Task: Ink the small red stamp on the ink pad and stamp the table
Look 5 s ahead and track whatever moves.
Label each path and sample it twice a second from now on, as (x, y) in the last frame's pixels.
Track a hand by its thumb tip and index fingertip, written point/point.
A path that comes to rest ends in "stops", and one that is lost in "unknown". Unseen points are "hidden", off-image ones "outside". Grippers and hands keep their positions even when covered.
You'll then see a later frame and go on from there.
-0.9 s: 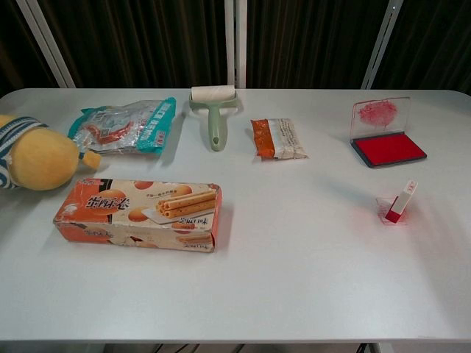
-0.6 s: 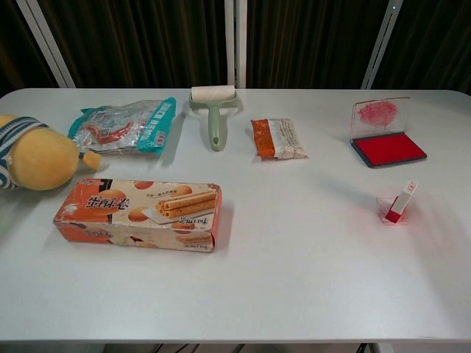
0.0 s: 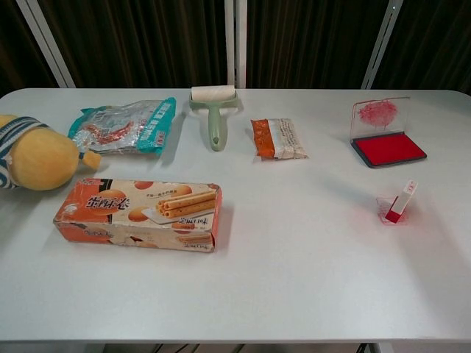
small red and white stamp: (401, 201) (401, 201) (401, 201) (401, 201) (401, 201) (401, 201) (400, 201) (401, 201) (402, 202) (405, 156) (414, 124)
right robot hand: outside (470, 174)/(406, 130) (442, 199)/(379, 160) (419, 200)/(386, 180) (412, 204)/(394, 189) (408, 206)/(394, 193) (405, 208)/(393, 197) (403, 210)/(395, 199) (400, 210)/(395, 199) (402, 164)/(400, 152) (411, 133)/(405, 121)

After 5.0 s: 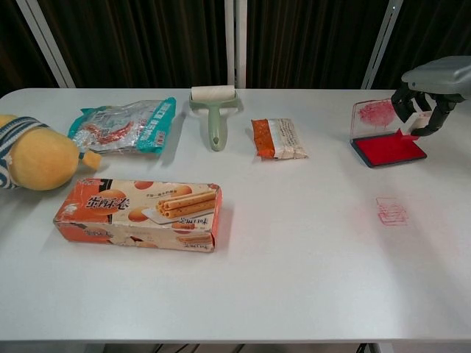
small red and white stamp: (414, 124) (394, 129) (394, 134) (392, 134) (399, 136) (423, 169) (421, 206) (409, 213) (408, 208) stops
right robot hand: (411, 133)/(405, 121) (393, 138)/(387, 128) (393, 145)/(387, 134) (390, 144)/(384, 133) (398, 145)/(391, 134) (421, 177)/(414, 164) (419, 215)/(411, 202) (408, 221)/(399, 209) (412, 221)/(386, 210) outside outside

